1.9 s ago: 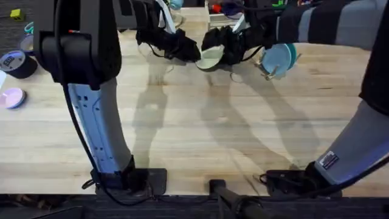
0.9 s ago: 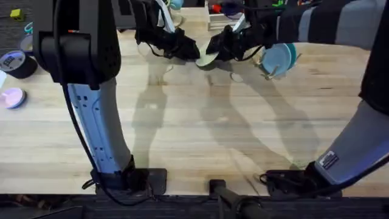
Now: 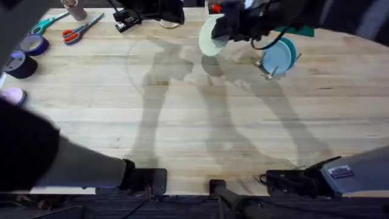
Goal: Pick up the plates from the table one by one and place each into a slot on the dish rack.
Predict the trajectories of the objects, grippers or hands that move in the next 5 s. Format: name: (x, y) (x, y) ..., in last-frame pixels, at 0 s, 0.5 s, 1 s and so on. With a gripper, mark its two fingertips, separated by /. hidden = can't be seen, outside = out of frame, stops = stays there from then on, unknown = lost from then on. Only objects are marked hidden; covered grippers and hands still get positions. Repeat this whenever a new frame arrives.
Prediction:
pale green plate: (214, 35) (252, 20) (301, 19) (348, 37) (350, 26) (351, 20) (351, 19) (352, 19) (352, 21) (349, 22) (343, 19)
robot's left gripper: (181, 19)/(181, 19) (155, 9)/(155, 9) (124, 17)/(124, 17) (115, 28)/(115, 28) (113, 34)/(113, 34) (82, 30)/(133, 39) (83, 35)/(133, 44) (83, 35)/(133, 44) (85, 49)/(134, 58) stops
robot's right gripper: (216, 37)/(216, 37) (254, 20)/(254, 20) (304, 15)/(304, 15) (348, 38)/(349, 37) (351, 18)/(351, 18) (351, 19)/(351, 19) (351, 18)/(351, 17) (353, 17)/(353, 17) (351, 21)/(351, 21) (352, 19)/(352, 19) (343, 18)/(343, 18)

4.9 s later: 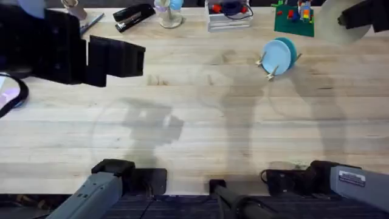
pale green plate: (344, 19) (337, 22) (329, 25) (322, 27) (318, 30) (315, 30) (307, 32) (302, 34) (300, 36) stops
robot's right gripper: (344, 18)/(344, 18) (338, 19)/(338, 19) (330, 21)/(330, 21) (322, 27)/(322, 27) (319, 30)/(319, 30) (316, 30)/(316, 30) (310, 31)/(310, 30) (302, 34)/(302, 34) (301, 35)/(301, 35) (298, 39)/(298, 39) (298, 38)/(298, 38)

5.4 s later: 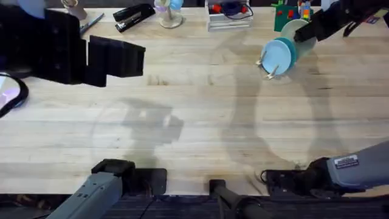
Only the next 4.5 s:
pale green plate: (298, 37) (298, 37) (298, 37) (296, 40) (295, 43) (291, 47) (288, 51) stops
robot's right gripper: (298, 38)/(298, 38) (298, 38)/(298, 38) (298, 38)/(298, 38) (294, 43)/(294, 43) (294, 43)/(294, 43) (292, 44)/(296, 43) (292, 44)/(296, 42) (310, 24)/(339, 9) (336, 34)/(385, 16) (360, 32)/outside

